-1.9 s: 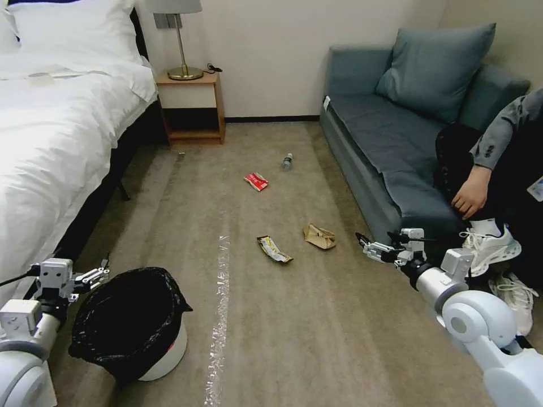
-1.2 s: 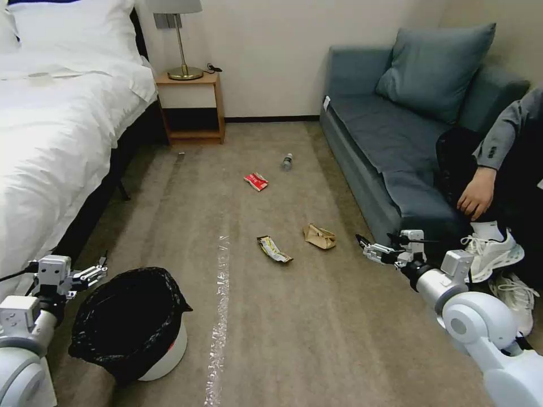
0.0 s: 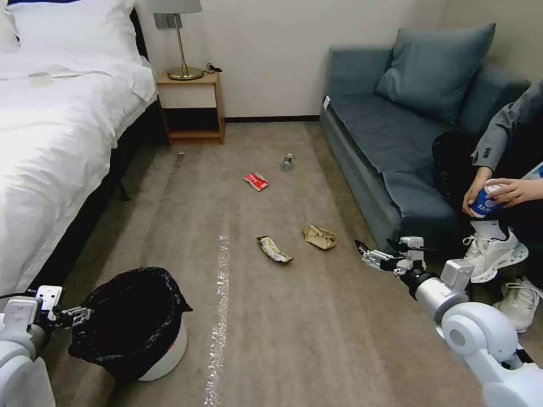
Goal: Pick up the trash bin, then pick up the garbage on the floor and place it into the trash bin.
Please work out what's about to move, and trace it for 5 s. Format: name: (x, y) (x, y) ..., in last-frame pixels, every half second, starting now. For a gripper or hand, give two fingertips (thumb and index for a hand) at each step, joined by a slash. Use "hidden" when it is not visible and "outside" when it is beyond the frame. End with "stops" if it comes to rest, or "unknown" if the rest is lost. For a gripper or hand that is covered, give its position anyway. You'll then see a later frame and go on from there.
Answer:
white trash bin with black liner: (131, 324) (131, 324) (131, 324) (132, 323) (132, 322) (133, 319) (139, 304) (129, 286) (116, 266) (114, 261) (112, 256)
blue paper cup with white lid: (487, 201) (485, 201) (484, 198) (488, 201) (490, 202) (490, 202) (501, 205) (512, 188) (523, 166) hidden hidden
human hand on the left: (478, 201)/(473, 216) (477, 200)/(472, 216) (475, 199)/(471, 215) (479, 200)/(475, 216) (481, 201)/(476, 217) (480, 201)/(475, 217) (490, 203)/(483, 221) (501, 184)/(493, 206) (512, 159)/(502, 185) (501, 176)/(492, 196) (491, 193)/(482, 208)
human hand on the right: (485, 183)/(486, 196) (482, 183)/(483, 196) (480, 179)/(481, 191) (486, 181)/(486, 193) (488, 183)/(488, 195) (487, 182)/(488, 195) (495, 188)/(501, 200) (504, 184)/(501, 194) (512, 178)/(497, 186) outside outside
robot's left gripper: (45, 304)/(89, 306) (53, 301)/(91, 302) (66, 305)/(103, 305) (78, 316)/(111, 315) (93, 314)/(108, 314) (92, 308)/(104, 308) (99, 293)/(104, 293) (90, 276)/(92, 276) (77, 247)/(79, 248) (61, 235)/(64, 235) (65, 225)/(67, 226)
robot's right gripper: (390, 240)/(358, 241) (379, 239)/(348, 240) (371, 240)/(340, 242) (368, 239)/(338, 242) (366, 240)/(336, 243) (366, 239)/(336, 241) (370, 237)/(340, 239) (372, 236)/(342, 237) (378, 229)/(349, 228) (376, 232)/(347, 233) (371, 237)/(343, 239)

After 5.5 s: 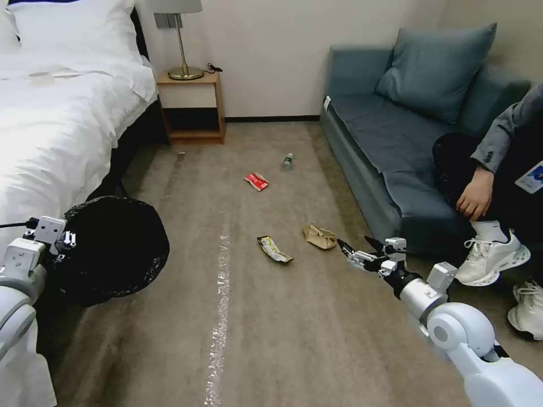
white trash bin with black liner: (109, 250) (111, 252) (112, 252) (113, 251) (114, 251) (115, 250) (122, 255) (130, 261) (139, 270) (145, 276) (146, 277)
yellow snack wrapper: (273, 249) (274, 258) (274, 267) (275, 283) (276, 301) (277, 319) stops
crumpled brown paper bag: (320, 237) (322, 245) (324, 252) (327, 266) (331, 282) (334, 298) stops
red snack wrapper: (256, 181) (256, 186) (256, 191) (256, 200) (257, 209) (257, 218) stops
human hand on the left: (480, 210)/(473, 220) (491, 220)/(482, 229) (499, 230)/(489, 240) (512, 248)/(503, 257) (527, 268)/(519, 277) (541, 288)/(535, 296) (542, 290)/(536, 297) (542, 292)/(537, 298) outside outside outside
robot's left gripper: (69, 222)/(71, 223) (71, 225)/(74, 226) (71, 226)/(74, 226) (72, 225)/(75, 225) (73, 224)/(75, 225) (74, 224)/(77, 224) (79, 225)/(82, 226) (93, 233)/(96, 234) (104, 245)/(106, 245) (107, 251)/(109, 252) (107, 251)/(110, 252)
robot's right gripper: (367, 237)/(340, 240) (365, 239)/(338, 243) (364, 240)/(337, 243) (362, 242)/(335, 246) (360, 243)/(334, 247) (354, 250)/(328, 254) (313, 274)/(289, 282) (288, 303)/(264, 312) (297, 308)/(274, 318) (298, 322)/(276, 333) (293, 325)/(276, 333)

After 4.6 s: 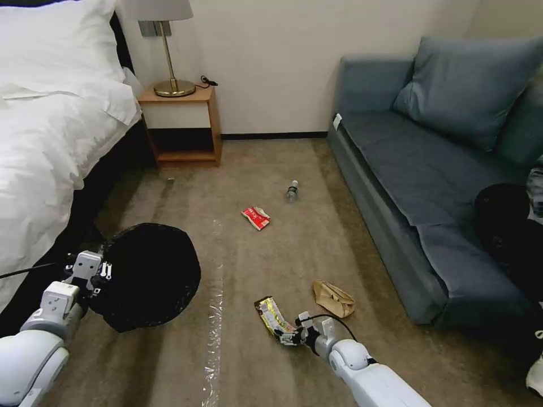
white trash bin with black liner: (145, 276) (146, 277) (147, 277) (148, 277) (162, 276) (171, 273) (178, 272) (183, 271) (182, 271) (187, 273) (199, 267)
yellow snack wrapper: (276, 321) (276, 321) (277, 319) (278, 304) (261, 245) (206, 231) (187, 251) (184, 272) (190, 272) (193, 275) (206, 268)
robot's left gripper: (107, 251)/(110, 252) (108, 252)/(110, 252) (109, 251)/(111, 252) (110, 251)/(112, 252) (125, 253)/(127, 254) (133, 252)/(135, 253) (144, 252)/(146, 252) (148, 252)/(150, 252) (147, 251)/(149, 252) (153, 254)/(155, 255) (166, 247)/(168, 248)
robot's right gripper: (298, 323)/(276, 334) (292, 326)/(277, 333) (286, 334)/(283, 335) (286, 318)/(286, 318) (274, 258)/(273, 258) (218, 241)/(218, 241) (190, 271)/(189, 271) (197, 269)/(182, 276) (227, 253)/(201, 266) (307, 252)/(284, 260) (350, 269)/(327, 276)

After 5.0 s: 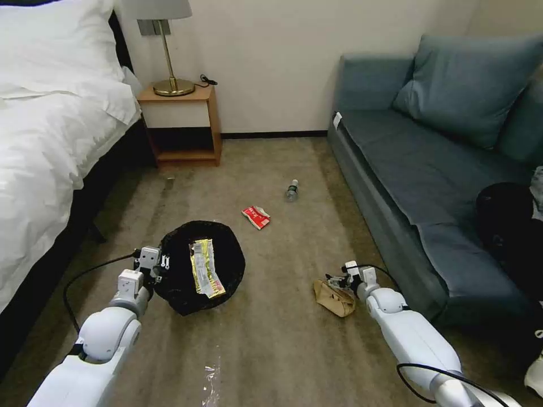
white trash bin with black liner: (199, 267) (200, 266) (198, 270) (199, 270) (200, 270) (201, 271) (203, 273) (204, 275) (205, 276) (199, 275) (199, 276)
yellow snack wrapper: (206, 268) (207, 267) (205, 271) (207, 271) (208, 271) (209, 272) (211, 275) (213, 279) (214, 289) (202, 291) (202, 293)
crumpled brown paper bag: (334, 298) (331, 299) (327, 303) (323, 305) (324, 305) (325, 303) (323, 297) (298, 269) (248, 231) (202, 255) (202, 274)
robot's left gripper: (166, 247)/(168, 248) (166, 247)/(168, 247) (164, 251)/(166, 251) (166, 251)/(168, 251) (168, 250)/(169, 250) (167, 251)/(168, 251) (171, 254)/(173, 255) (171, 255)/(173, 255) (173, 255)/(175, 256) (167, 255)/(169, 255) (168, 256)/(170, 256)
robot's right gripper: (350, 269)/(327, 276) (343, 283)/(320, 290) (341, 292)/(319, 301) (339, 300)/(318, 307) (333, 301)/(319, 306) (326, 303)/(321, 305) (325, 297)/(321, 298) (302, 263)/(298, 264) (251, 230)/(247, 232) (204, 252)/(200, 256) (213, 258)/(201, 268)

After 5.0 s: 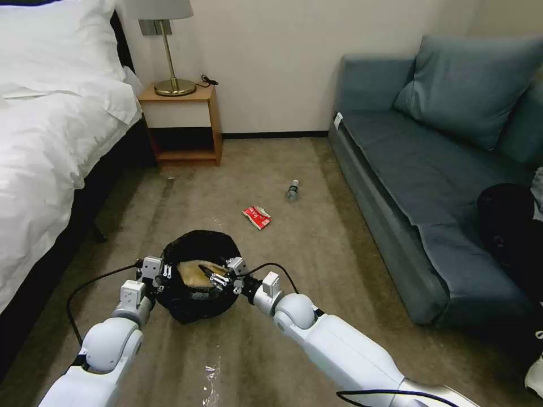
white trash bin with black liner: (199, 276) (198, 278) (192, 276) (183, 269) (174, 268) (167, 267) (166, 268) stops
yellow snack wrapper: (202, 293) (201, 290) (195, 287) (186, 280) (178, 278) (171, 277) (170, 278) (169, 279) stops
crumpled brown paper bag: (202, 274) (205, 289) (199, 292) (190, 284) (182, 284) (175, 283) (174, 284) stops
red snack wrapper: (257, 218) (257, 218) (257, 218) (257, 218) (257, 220) (256, 222) (257, 227) (257, 232) (256, 242) (255, 259) (255, 283)
robot's left gripper: (168, 256)/(170, 256) (167, 258)/(169, 258) (156, 257)/(158, 257) (149, 250)/(151, 250) (132, 247)/(134, 247) (128, 250)/(130, 251) (128, 252)/(130, 252) (127, 252)/(129, 252) stops
robot's right gripper: (213, 258)/(201, 268) (228, 236)/(202, 254) (292, 199)/(264, 201) (314, 234)/(289, 234) (323, 255)/(298, 256) (322, 262)/(297, 263) (320, 261)/(295, 263) (317, 262)/(292, 264) (315, 262)/(290, 265) stops

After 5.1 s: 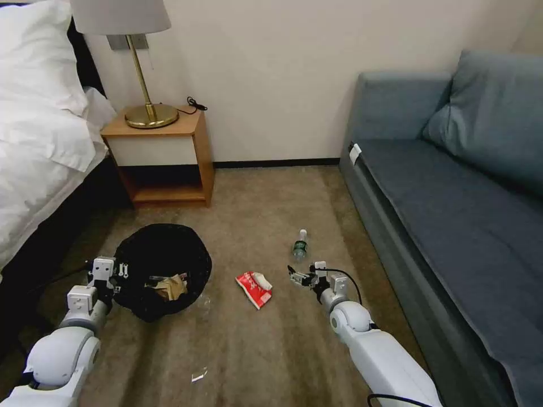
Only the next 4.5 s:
white trash bin with black liner: (163, 271) (162, 272) (160, 277) (160, 281) (164, 283) stops
yellow snack wrapper: (166, 282) (166, 283) (163, 287) (163, 291) (167, 293) stops
crumpled brown paper bag: (171, 287) (170, 289) (168, 293) (168, 297) (172, 299) stops
red snack wrapper: (255, 289) (254, 311) stops
robot's left gripper: (124, 254)/(126, 254) (124, 255)/(127, 255) (121, 258)/(123, 258) (121, 263)/(123, 264) (126, 265)/(129, 266) stops
robot's right gripper: (313, 265)/(289, 267) (308, 266)/(284, 270) (287, 271)/(263, 280) (273, 294)/(250, 306) (270, 302)/(248, 315) (268, 302)/(246, 315) (268, 305)/(246, 319) (264, 307)/(248, 317) (258, 311)/(254, 314) (257, 311)/(257, 311)

